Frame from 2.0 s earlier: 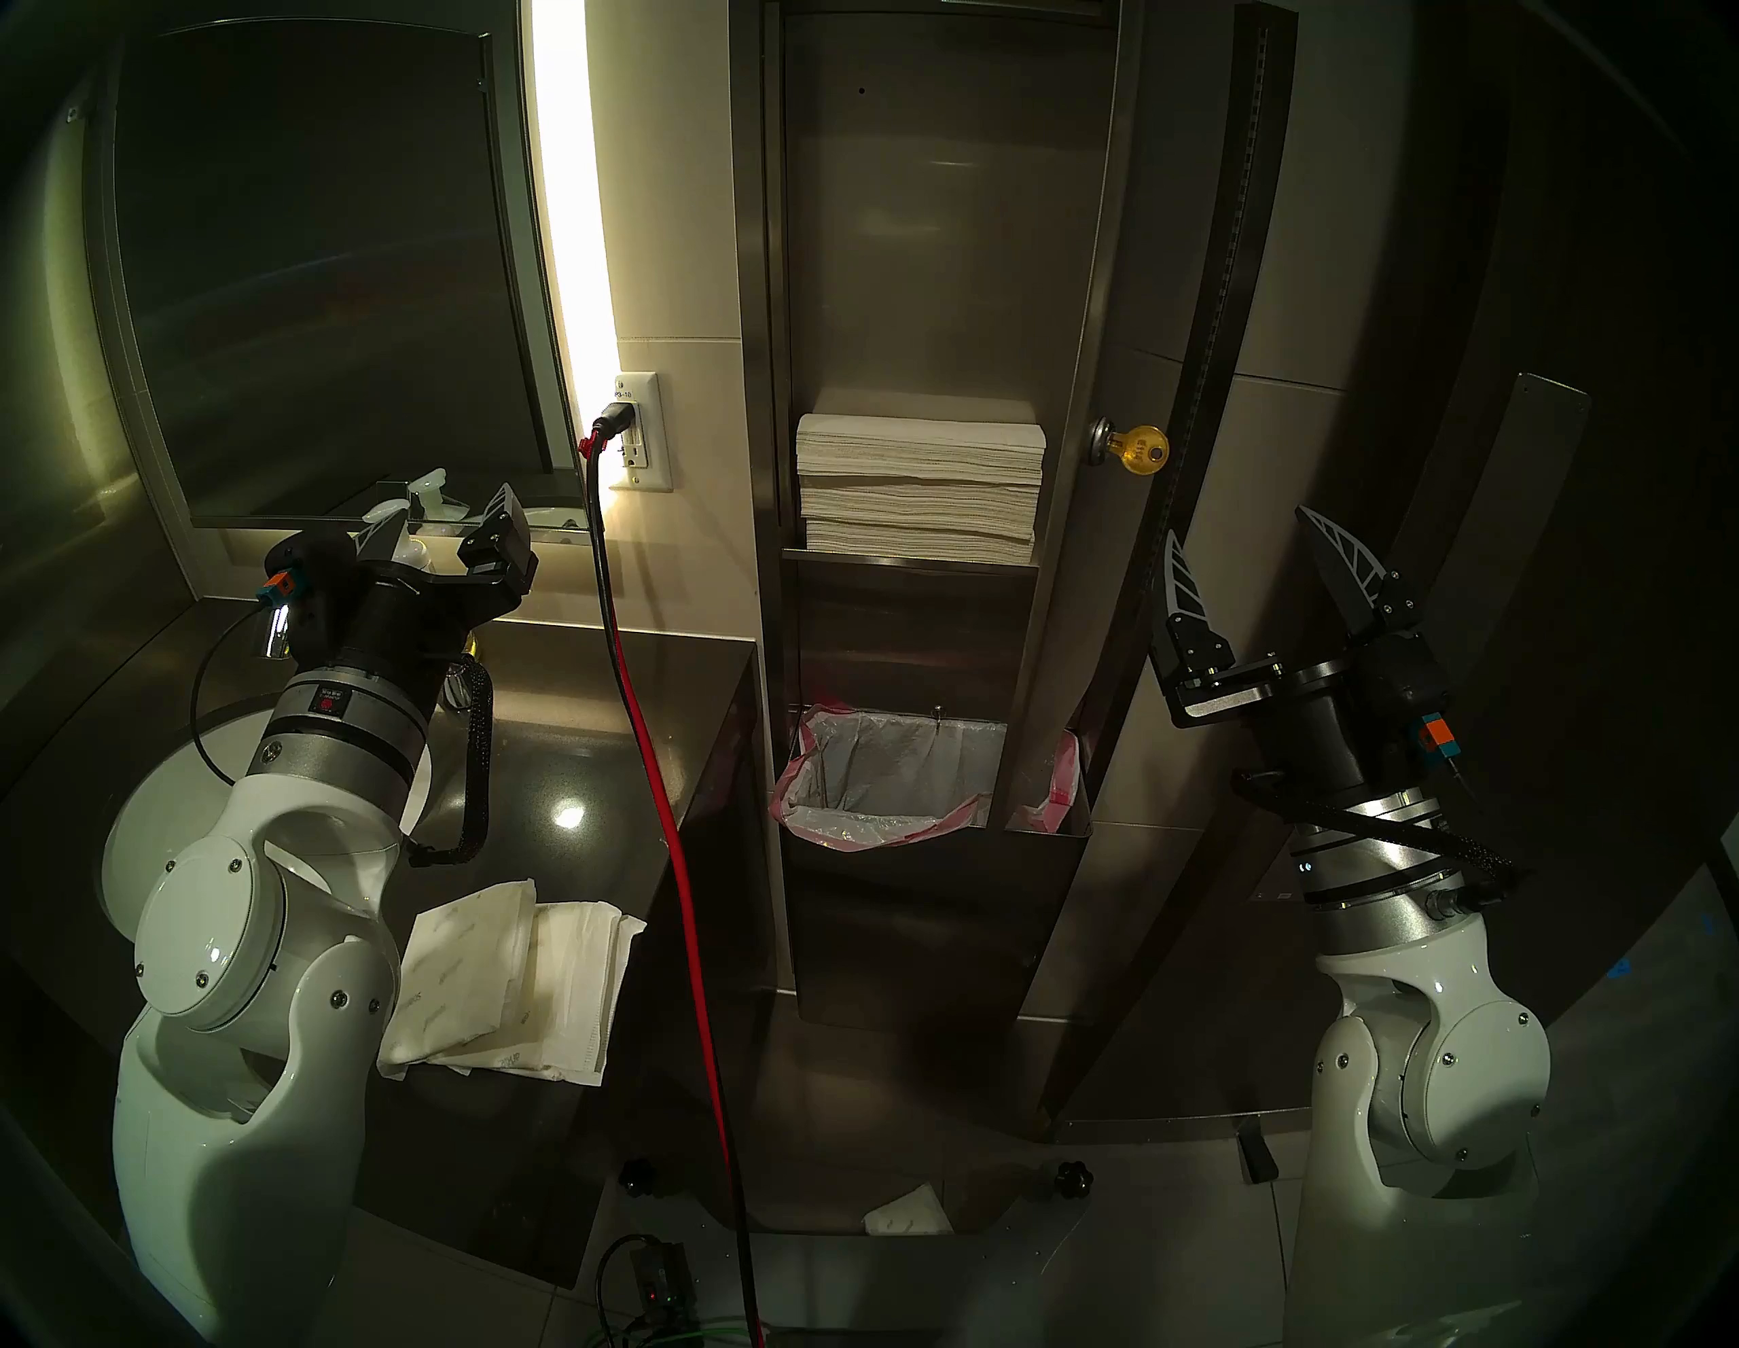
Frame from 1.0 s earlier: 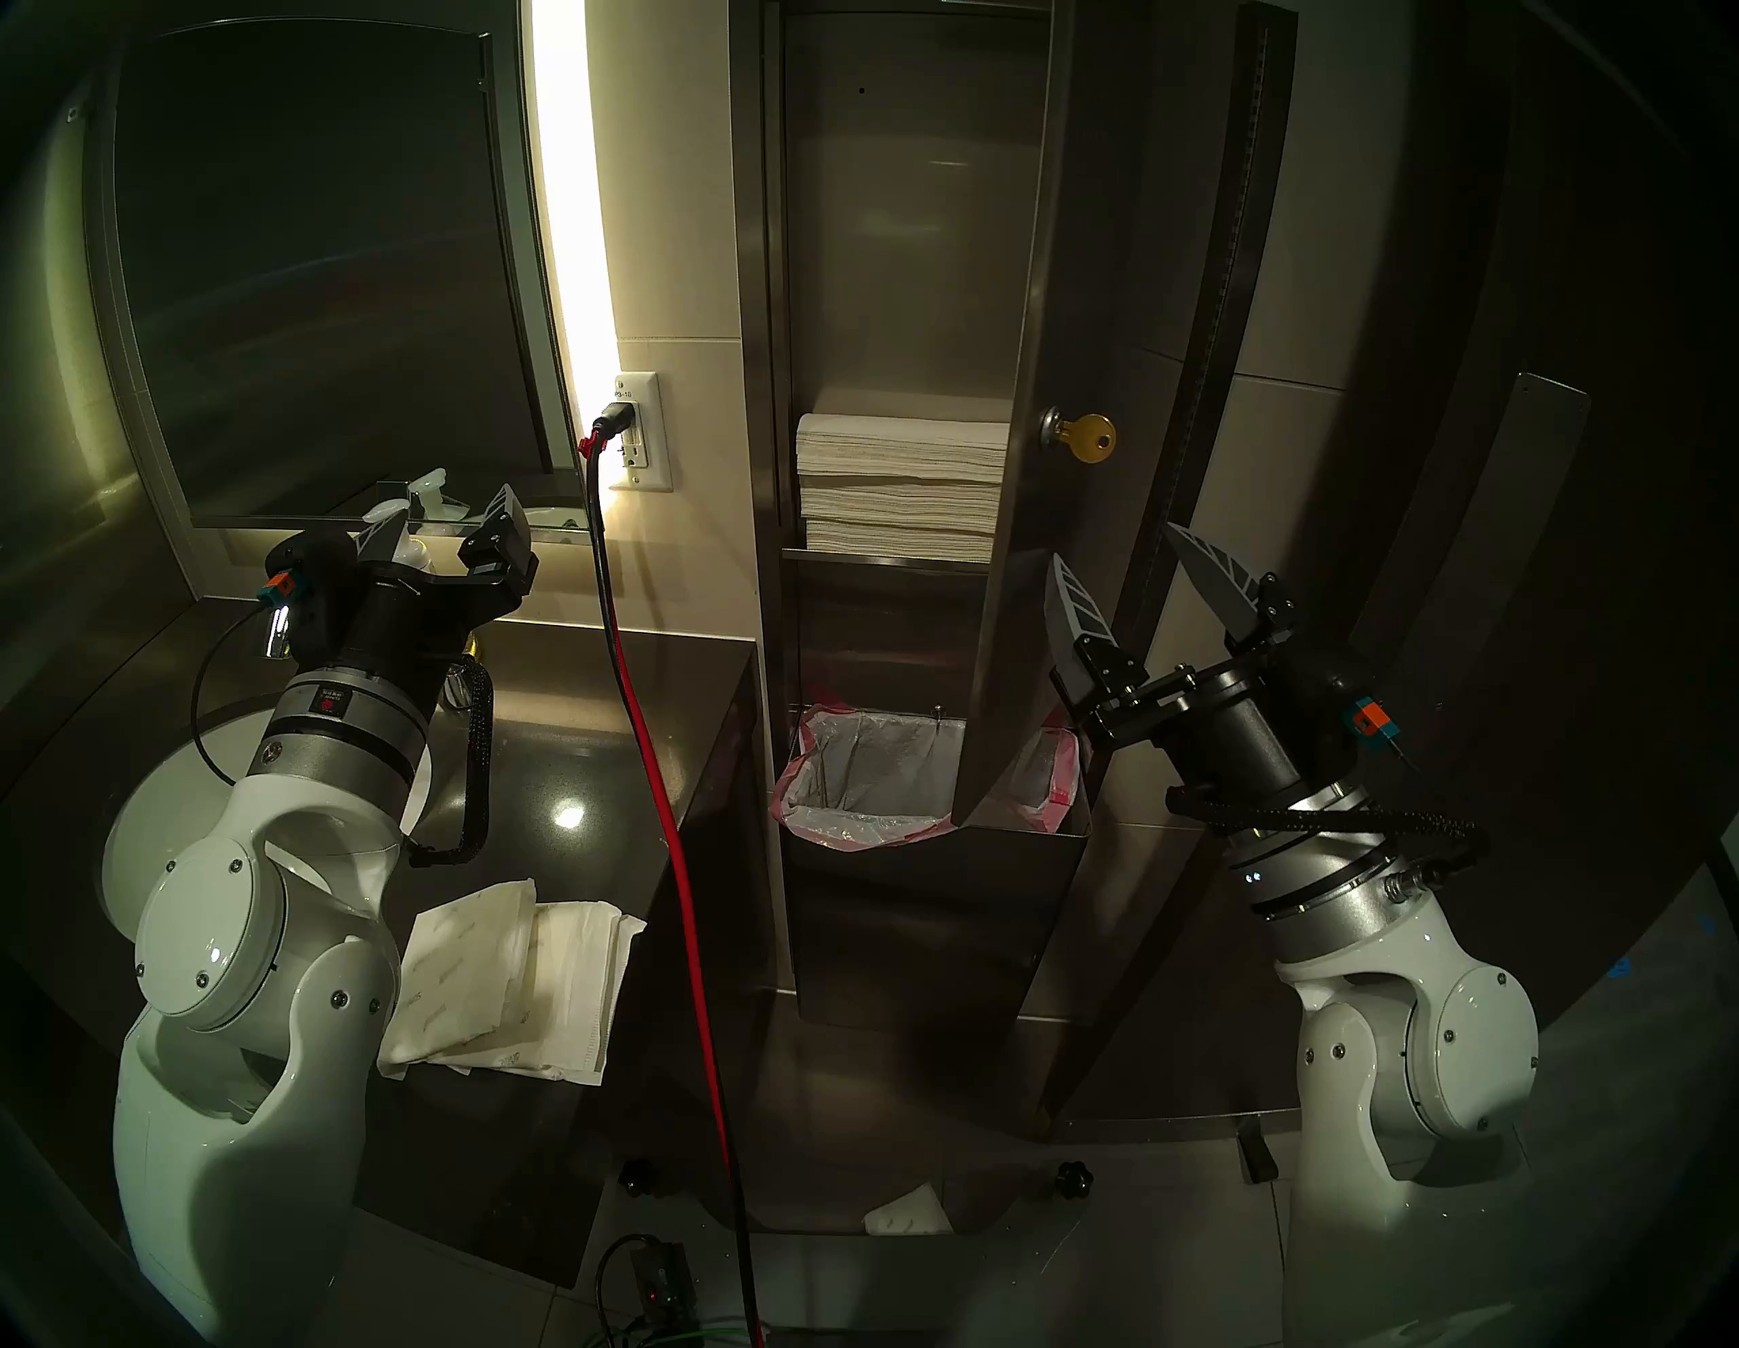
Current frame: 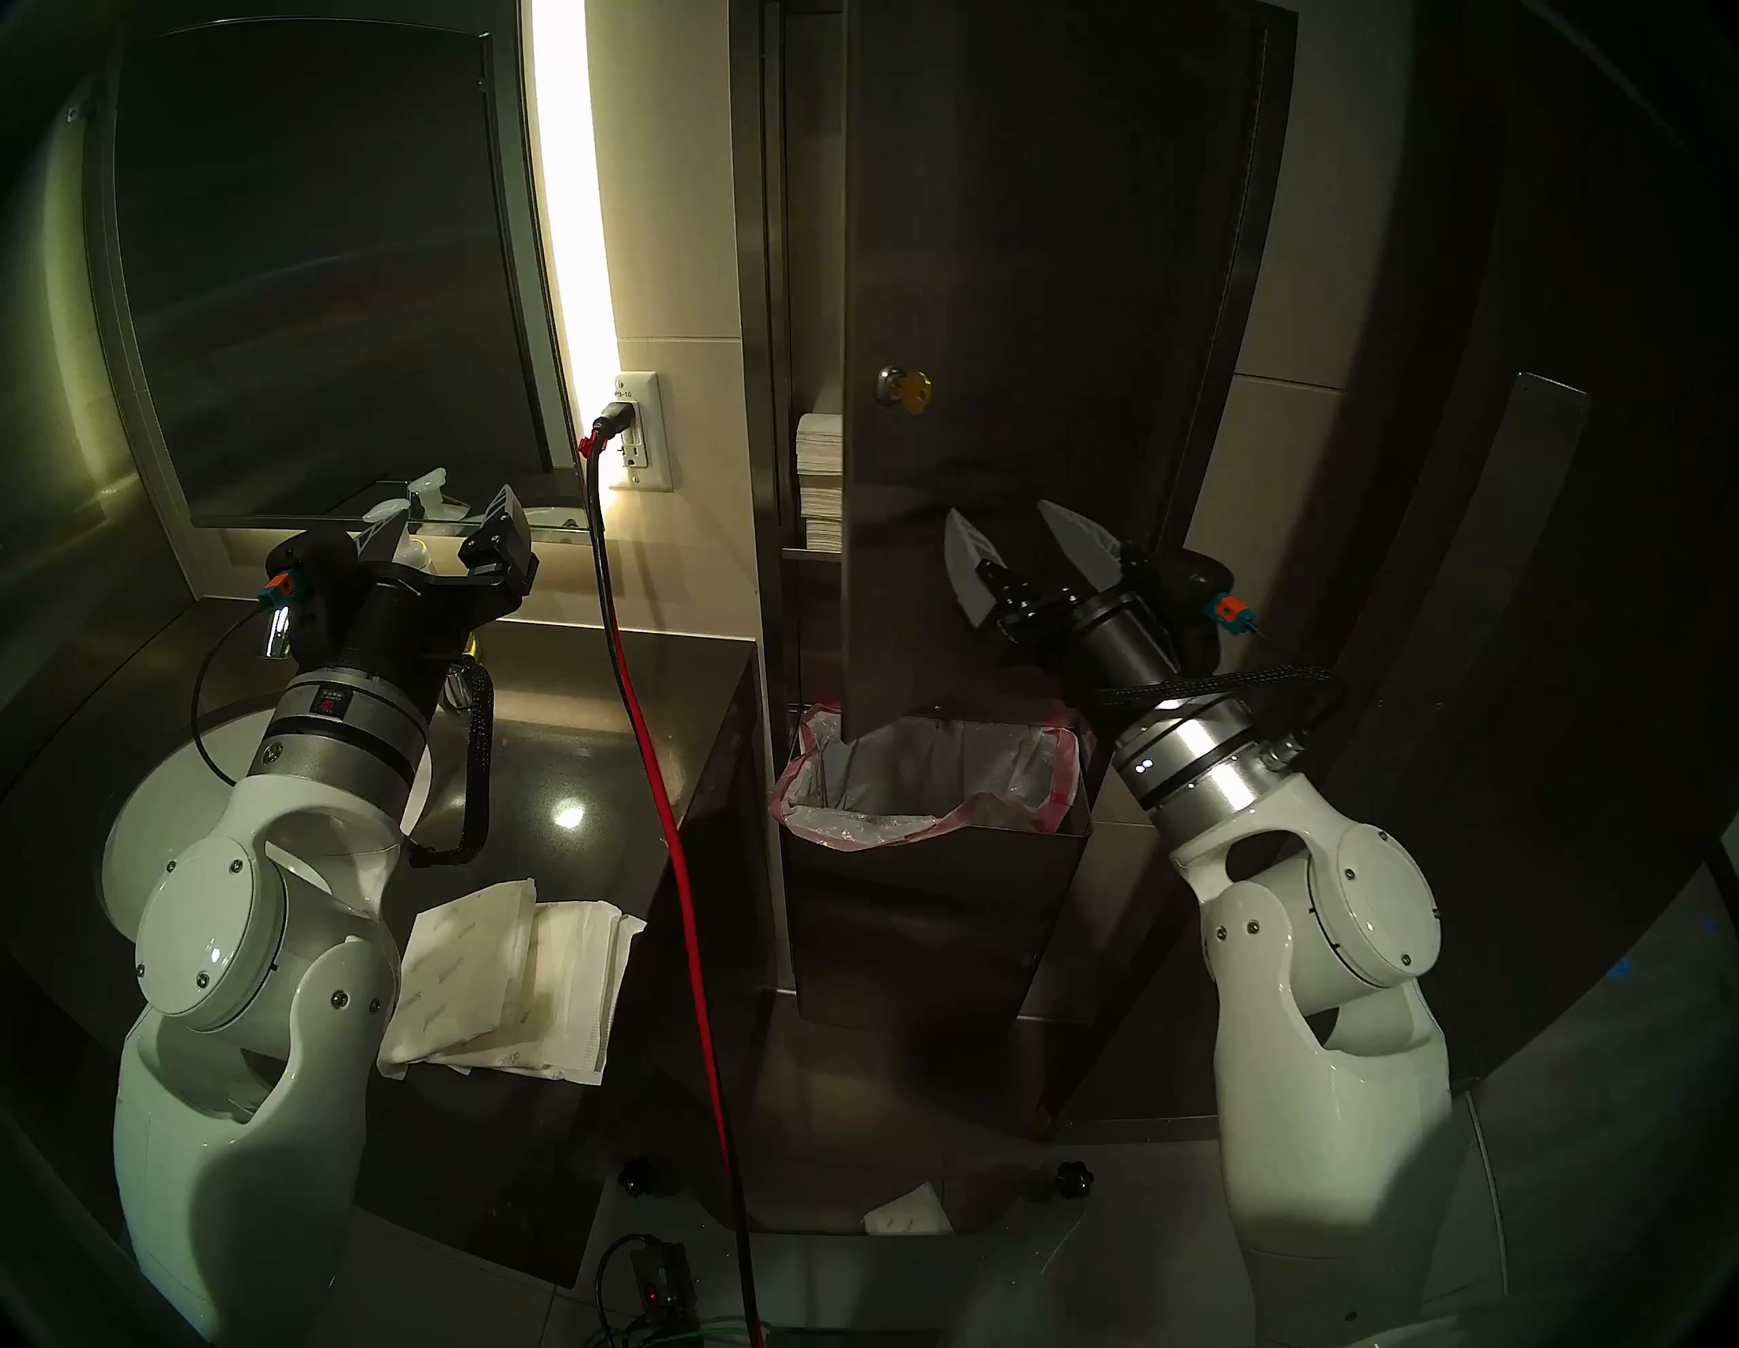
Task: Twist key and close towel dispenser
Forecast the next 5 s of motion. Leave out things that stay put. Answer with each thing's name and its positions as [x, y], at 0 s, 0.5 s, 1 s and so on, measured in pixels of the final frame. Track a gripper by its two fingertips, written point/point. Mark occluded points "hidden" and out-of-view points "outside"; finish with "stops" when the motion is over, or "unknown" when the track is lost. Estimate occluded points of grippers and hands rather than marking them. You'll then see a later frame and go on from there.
stainless steel dispenser door: [1027, 359] [998, 347] [988, 341] stops
small brass key: [910, 391] [830, 358] [799, 338] [790, 319] stops
robot's right gripper: [1073, 545]/[990, 558] [1060, 532]/[981, 540] [988, 528]/[911, 539] [965, 505]/[889, 518] [979, 494]/[908, 509] [967, 462]/[894, 484] [1037, 422]/[954, 452] [1157, 455]/[1063, 488] [1179, 517]/[1077, 550] [1227, 569]/[1111, 597] [1261, 620]/[1134, 637]

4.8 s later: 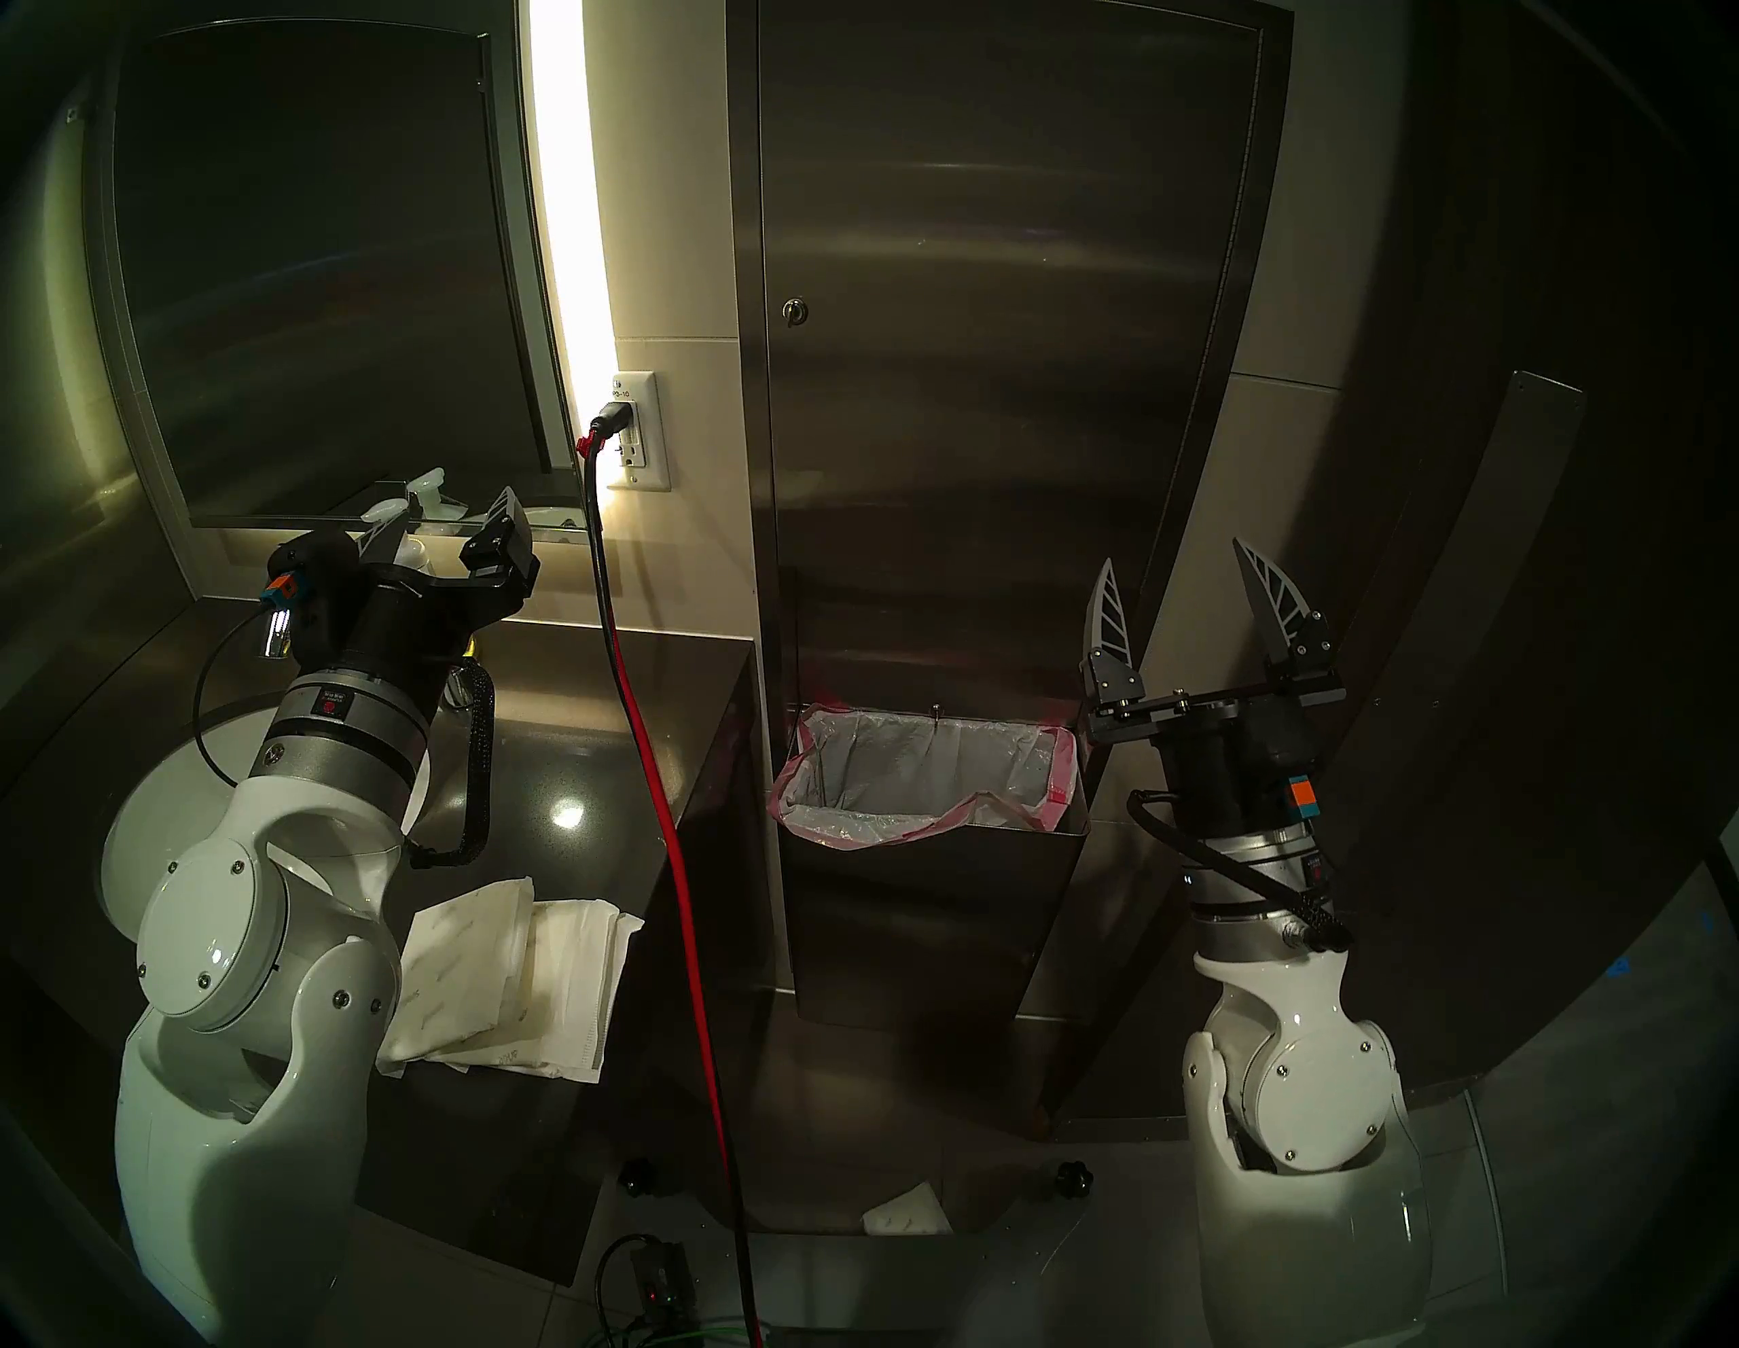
robot's left gripper: [385, 550]/[490, 528] [385, 550]/[490, 528] [385, 551]/[490, 528] [454, 539]/[561, 529] [605, 513]/[712, 523] [614, 478]/[720, 493] [625, 431]/[729, 446] [647, 378]/[750, 392] [697, 361]/[793, 377] [724, 323]/[820, 341] [734, 306]/[829, 324]
robot's right gripper: [1254, 603]/[1130, 624] [1266, 635]/[1138, 647] stops

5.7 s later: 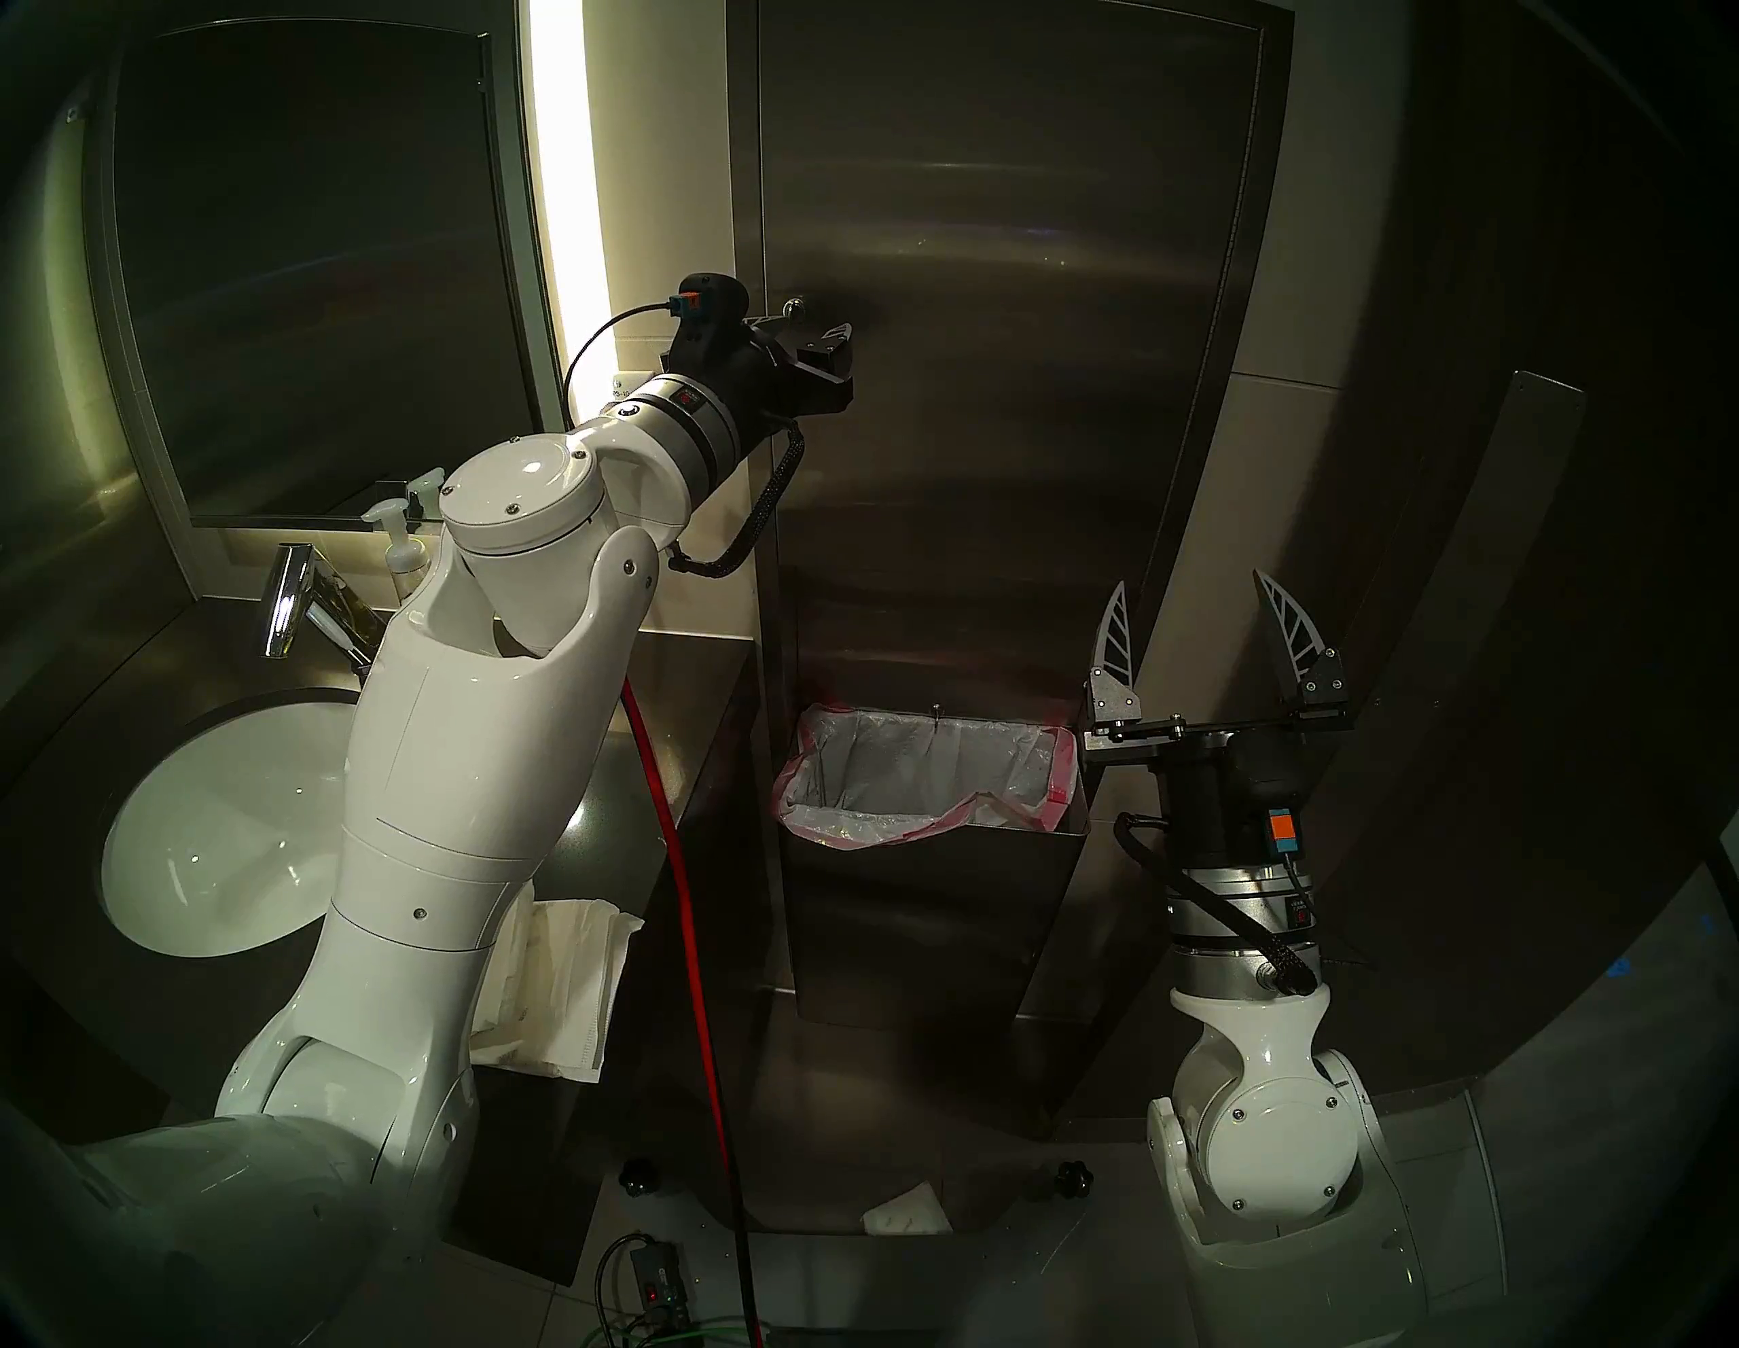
robot's left gripper: [761, 332]/[826, 342] [744, 336]/[821, 346] [743, 319]/[825, 332] [766, 323]/[823, 334] [741, 346]/[805, 360] [743, 302]/[809, 316] [777, 320]/[785, 322] [743, 312]/[803, 328] [761, 312]/[786, 318] [767, 332]/[770, 332] [744, 360]/[747, 359]

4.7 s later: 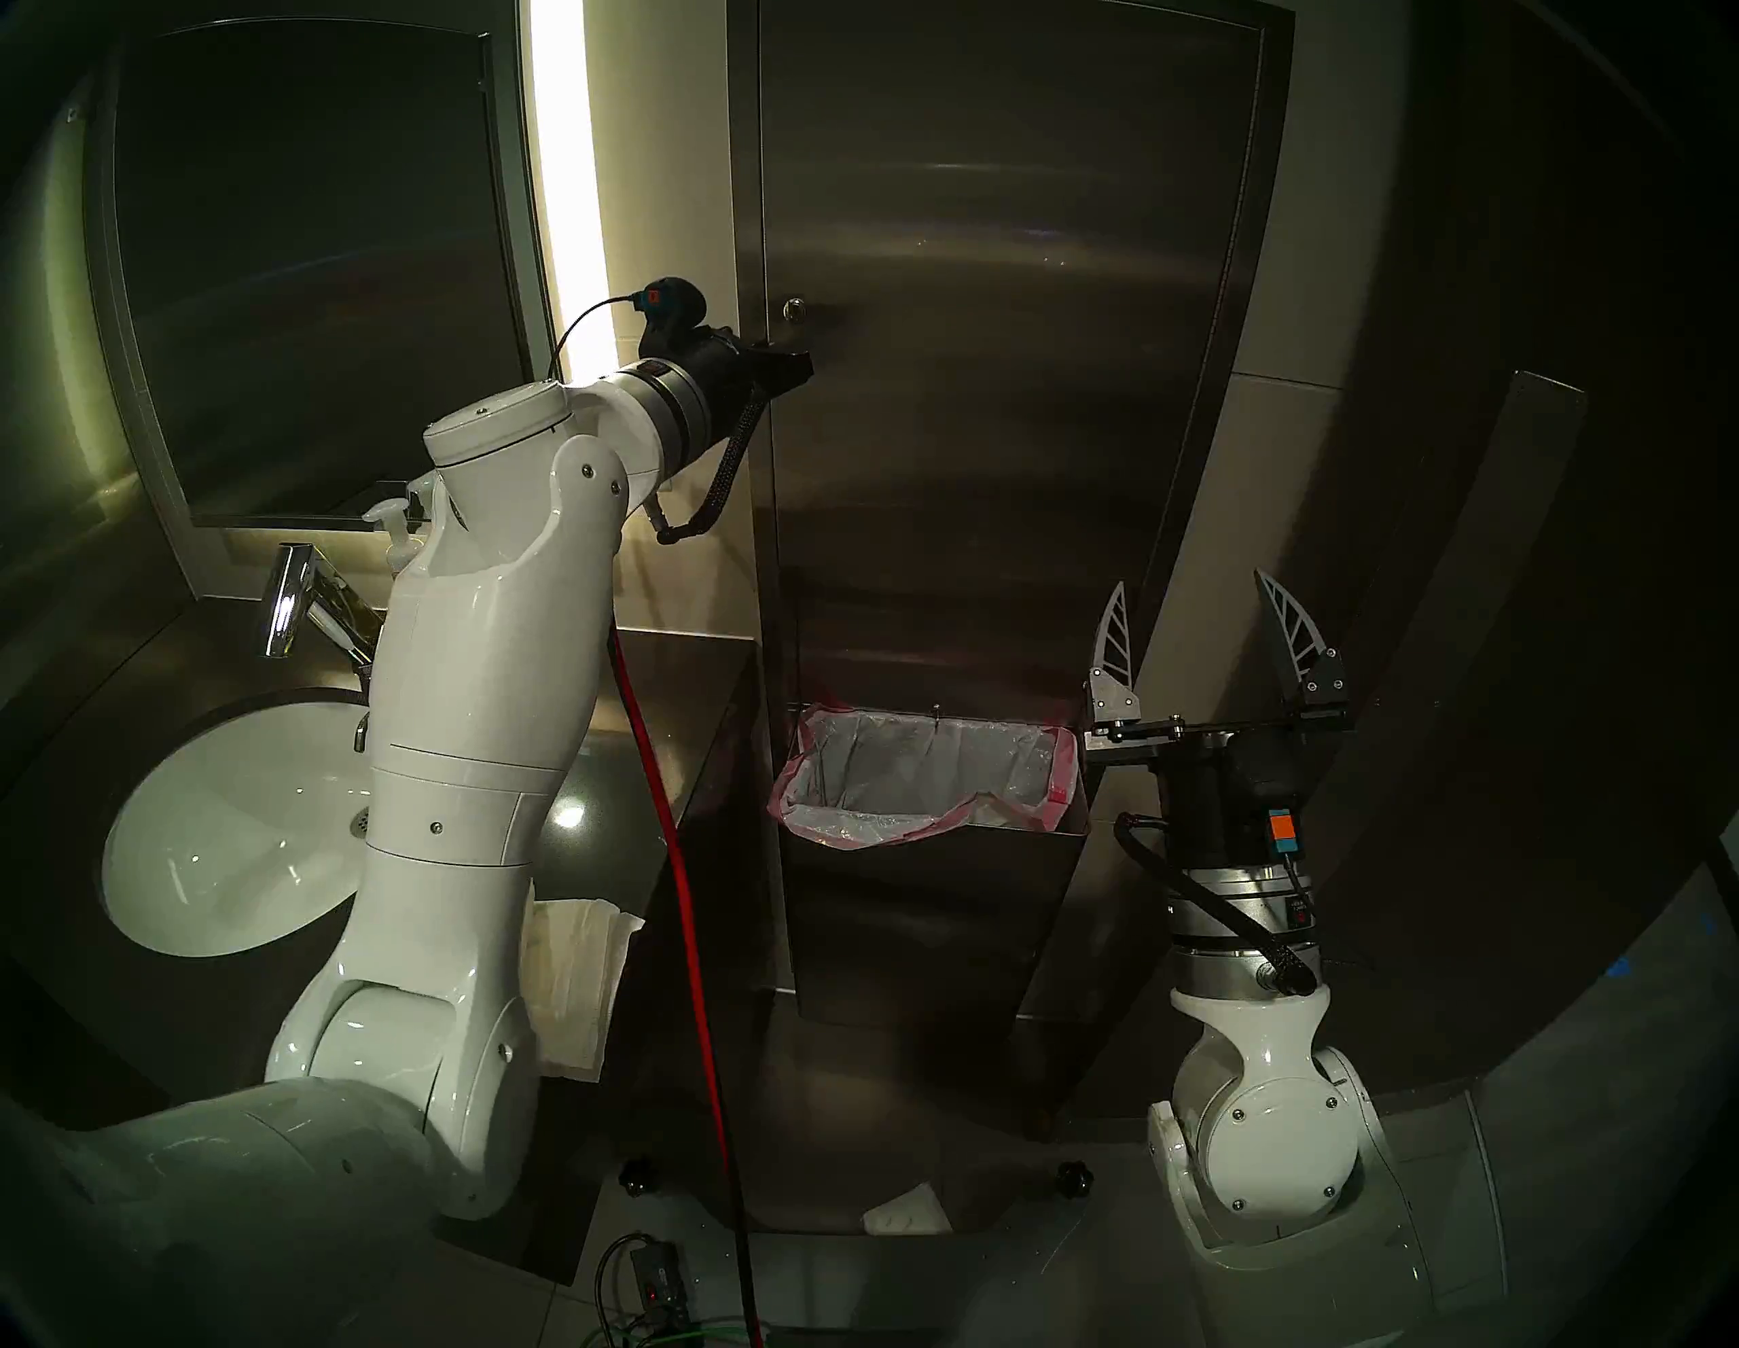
robot's left gripper: [758, 356]/[761, 355] [757, 346]/[785, 340] [750, 333]/[836, 327] [749, 328]/[802, 324] [767, 338]/[770, 337] [735, 326]/[737, 324] [749, 313]/[831, 283] [770, 342]/[858, 343] [750, 347]/[836, 351] [768, 331]/[854, 337] [798, 316]/[803, 316]

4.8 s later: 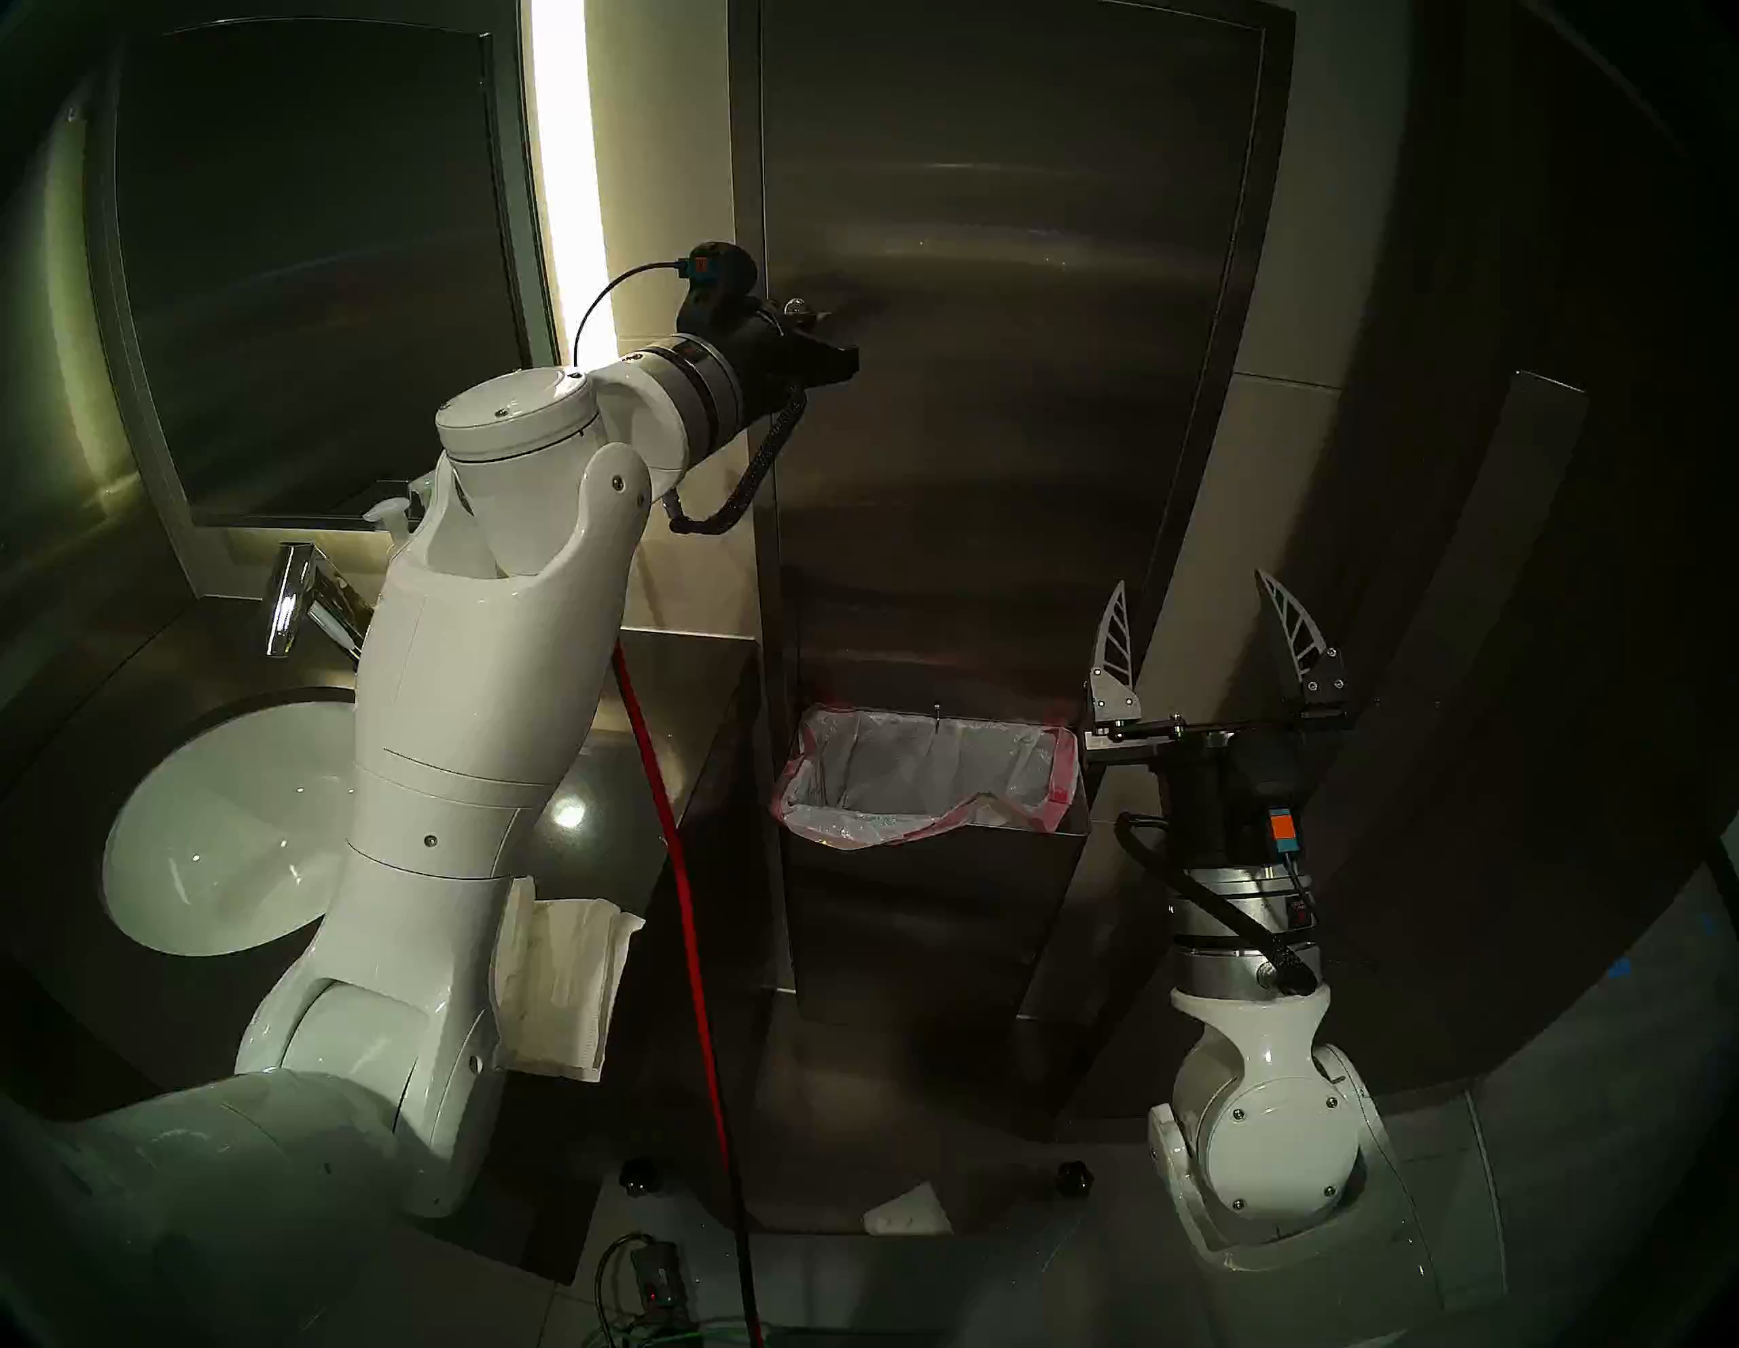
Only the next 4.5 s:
robot's left gripper: [772, 322]/[839, 326] [798, 313]/[801, 313] [798, 226]/[896, 221] [648, 279]/[747, 270] [509, 449]/[602, 429] [500, 529]/[595, 499] [527, 595]/[623, 577] [499, 586]/[598, 573] [498, 586]/[598, 574] unknown

